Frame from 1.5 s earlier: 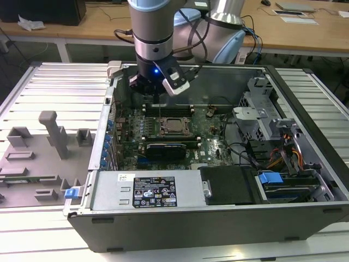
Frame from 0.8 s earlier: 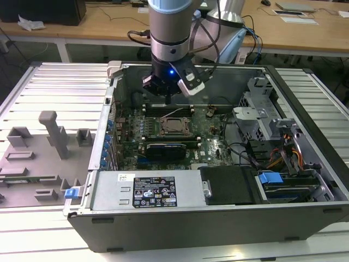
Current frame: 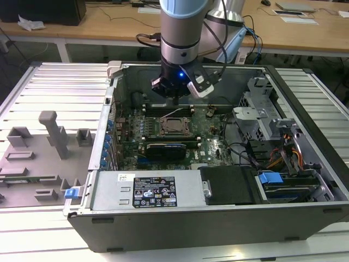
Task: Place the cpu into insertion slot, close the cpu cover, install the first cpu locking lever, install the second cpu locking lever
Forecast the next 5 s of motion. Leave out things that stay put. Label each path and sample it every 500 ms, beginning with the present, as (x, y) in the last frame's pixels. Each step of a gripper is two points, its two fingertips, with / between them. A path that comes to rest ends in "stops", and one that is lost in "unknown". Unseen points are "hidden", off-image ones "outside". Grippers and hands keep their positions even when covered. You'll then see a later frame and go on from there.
gripper: (176, 104)/(175, 104) (177, 105)/(177, 105) (177, 105)/(177, 105) (177, 106)/(177, 107) (177, 109)/(177, 109) stops

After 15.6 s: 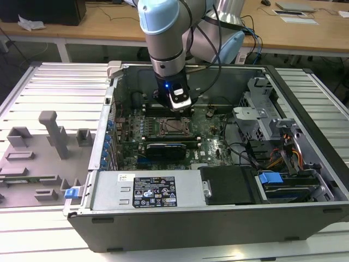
gripper: (179, 117)/(179, 117) (180, 114)/(179, 114) (180, 115)/(180, 115) (180, 118)/(179, 118) (178, 118)/(178, 118) (176, 118)/(175, 118) (176, 120)/(176, 120) (176, 124)/(176, 124) (176, 126)/(176, 126) (176, 126)/(176, 126) (177, 123)/(176, 123)

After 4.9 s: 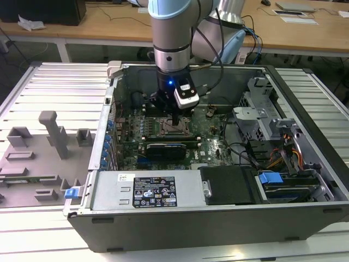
gripper: (176, 124)/(176, 124) (177, 120)/(177, 120) (177, 120)/(177, 120) (177, 120)/(177, 120) (177, 120)/(177, 119) (177, 123)/(177, 123) (178, 126)/(178, 126) (177, 129)/(177, 129) (175, 129)/(174, 129) (173, 130)/(173, 130) (169, 132)/(169, 132)

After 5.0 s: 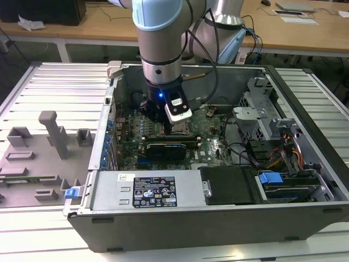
gripper: (169, 132)/(169, 132) (169, 133)/(168, 133) (168, 135)/(168, 135) (168, 136)/(168, 136) (167, 136)/(166, 136) (164, 135)/(164, 135) (164, 135)/(163, 135) (161, 136)/(161, 136) stops

